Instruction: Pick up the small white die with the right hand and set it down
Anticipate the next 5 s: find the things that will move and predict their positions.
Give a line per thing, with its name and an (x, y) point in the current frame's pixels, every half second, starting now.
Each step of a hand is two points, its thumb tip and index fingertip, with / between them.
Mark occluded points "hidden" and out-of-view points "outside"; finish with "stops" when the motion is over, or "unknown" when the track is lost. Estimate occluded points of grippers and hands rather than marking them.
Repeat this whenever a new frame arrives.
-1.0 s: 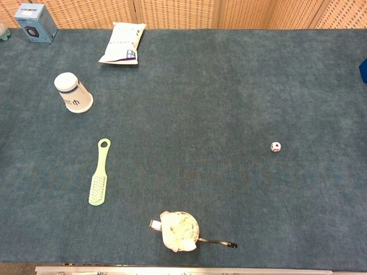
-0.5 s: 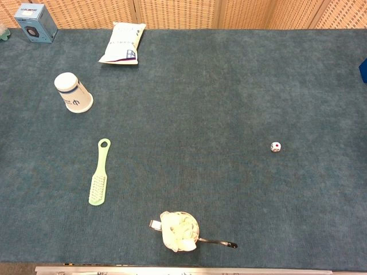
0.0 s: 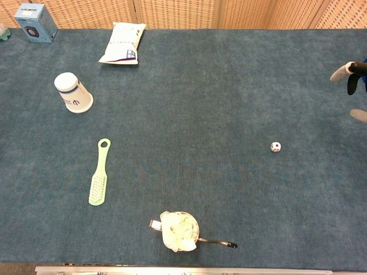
small white die: (276, 147) (276, 147) (276, 147) (276, 147) (276, 147) (276, 147) (276, 147) (276, 147) (281, 147) (287, 146) (288, 146)
five-fingered robot hand: (350, 112)/(331, 80) (315, 108)/(291, 103) (310, 119)/(297, 129) (303, 125)/(294, 140) (297, 127)/(283, 138) (286, 128)/(272, 139) (283, 133)/(270, 143) (283, 136)/(270, 146) (291, 138)/(277, 148) (302, 137)/(286, 147) (309, 142)/(292, 151)

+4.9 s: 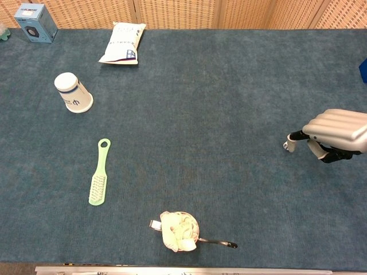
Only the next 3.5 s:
small white die: (288, 146) (288, 146) (288, 146) (286, 143) (284, 141) stops
five-fingered robot hand: (309, 142)/(291, 151) (311, 143)/(294, 152) (311, 140)/(294, 150) (307, 138)/(291, 147) (304, 132)/(286, 141) (309, 122)/(288, 130) (356, 87)/(349, 80) outside

